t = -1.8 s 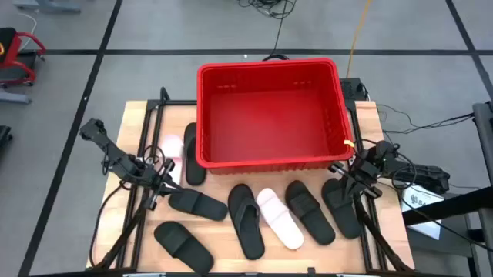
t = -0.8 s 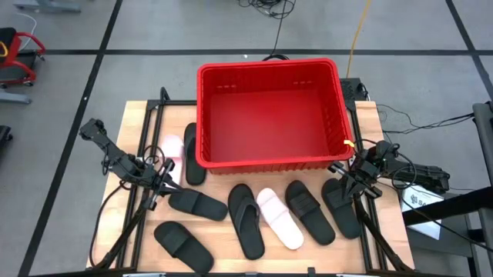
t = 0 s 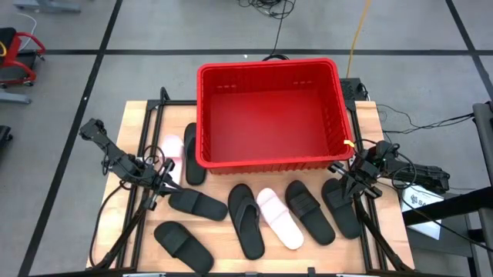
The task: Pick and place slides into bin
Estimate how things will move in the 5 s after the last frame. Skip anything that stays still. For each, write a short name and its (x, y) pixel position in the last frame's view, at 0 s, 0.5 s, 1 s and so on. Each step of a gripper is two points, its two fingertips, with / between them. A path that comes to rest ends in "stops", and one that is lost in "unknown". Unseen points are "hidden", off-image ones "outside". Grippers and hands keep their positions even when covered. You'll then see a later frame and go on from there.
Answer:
robot's left gripper: (183, 192)/(182, 193) (183, 192)/(182, 193) (183, 192)/(182, 193) (182, 185)/(182, 186) (176, 159)/(176, 160) (183, 159)/(183, 161) (180, 193)/(181, 194) (179, 197)/(180, 198) (180, 203)/(181, 205) (174, 201)/(180, 206) (176, 200)/(182, 204)
robot's right gripper: (342, 201)/(342, 201) (345, 200)/(345, 200) (338, 190)/(338, 190) (339, 183)/(339, 183) (348, 159)/(348, 159) (325, 147)/(325, 147) (312, 155)/(312, 155) stops

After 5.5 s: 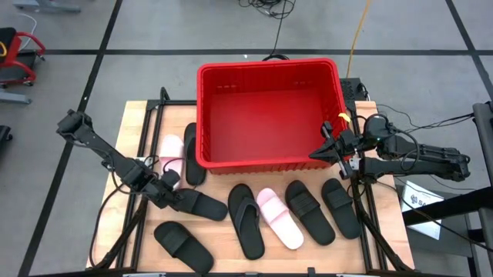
black slide sandal: (198, 204) (202, 204) (204, 205) (206, 206) (207, 207) (205, 209) (203, 209) (203, 194) (211, 162) (227, 138) (237, 124)
black flip-flop: (246, 221) (249, 218) (251, 217) (253, 217) stops
robot's left gripper: (178, 200)/(183, 203) (186, 206)/(190, 208) (191, 204)/(193, 206) (193, 205)/(193, 205) (195, 207)/(195, 207) (195, 210)/(195, 210) (192, 211)/(192, 211) (187, 196)/(187, 196) (194, 163)/(194, 163) (214, 141)/(214, 141) (227, 124)/(227, 124)

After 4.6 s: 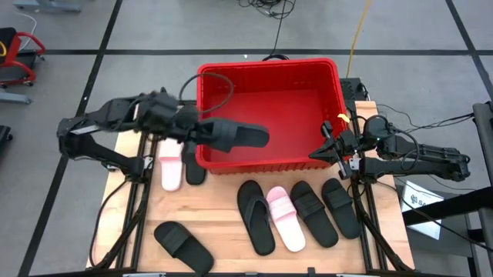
black slide sandal: (230, 134) (239, 122) (245, 131) (247, 132) (249, 130) (250, 129) (249, 129) (243, 124) stops
robot's left gripper: (218, 137)/(218, 137) (228, 123)/(228, 123) (235, 133)/(235, 133) (237, 125)/(237, 125) (241, 119)/(241, 119) (242, 116)/(242, 118) (241, 114)/(241, 116) (243, 108)/(243, 114) (242, 108)/(243, 114) (237, 115)/(238, 121) (238, 113)/(239, 119)

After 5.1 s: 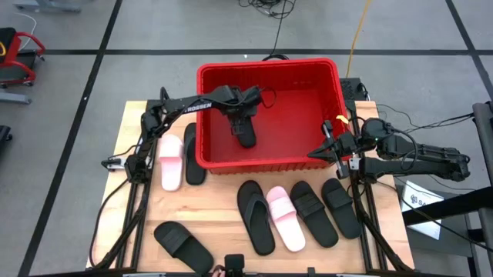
robot's left gripper: (239, 113)/(239, 119) (237, 110)/(237, 116) (244, 111)/(244, 111) (247, 111)/(247, 112) (246, 109)/(247, 114) (244, 96)/(246, 101) (230, 91)/(233, 97) (217, 98)/(221, 104) (215, 99)/(219, 105) (220, 108)/(222, 114) (220, 107)/(222, 114)
robot's right gripper: (309, 156)/(309, 156) (309, 156)/(309, 156) (309, 156)/(309, 156) (309, 156)/(309, 156) (309, 156)/(309, 156) (308, 144)/(308, 144) (319, 152)/(319, 152) (332, 192)/(332, 192) (353, 210)/(353, 210) (345, 206)/(345, 206) (342, 210)/(341, 208)

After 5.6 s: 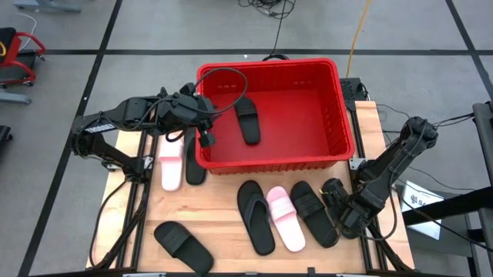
black slide sandal: (341, 208) (341, 208) (341, 208) (341, 208) (341, 208) (338, 206) (339, 209) (339, 212) (324, 196) (306, 176) (292, 162)
robot's left gripper: (220, 107)/(222, 114) (220, 107)/(222, 114) (220, 107)/(223, 114) (220, 108)/(223, 114) (220, 108)/(223, 114) (220, 108)/(223, 114) (221, 109)/(223, 115) (222, 113)/(225, 120) (225, 121)/(227, 128) (227, 134)/(229, 140) (234, 135)/(235, 140)
robot's right gripper: (341, 210)/(338, 205) (342, 206)/(339, 202) (338, 212)/(335, 208) (339, 212)/(336, 206) (335, 210)/(331, 201) (331, 204)/(327, 197) (331, 200)/(331, 199) (336, 201)/(336, 201) (325, 197)/(325, 197) (298, 165)/(298, 165) (280, 145)/(280, 145)

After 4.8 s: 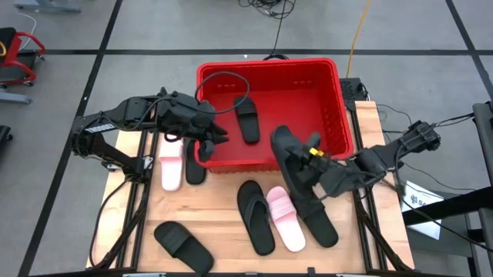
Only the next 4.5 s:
black slide sandal: (295, 163) (288, 159) (282, 155) (275, 152) stops
robot's left gripper: (228, 133)/(230, 139) (248, 134)/(249, 139) (256, 136)/(257, 140) (257, 132)/(258, 137) (256, 132)/(257, 136) (257, 136)/(258, 141) (257, 140)/(257, 145) stops
robot's right gripper: (285, 147)/(285, 147) (272, 143)/(272, 143) (266, 145)/(266, 145) stops

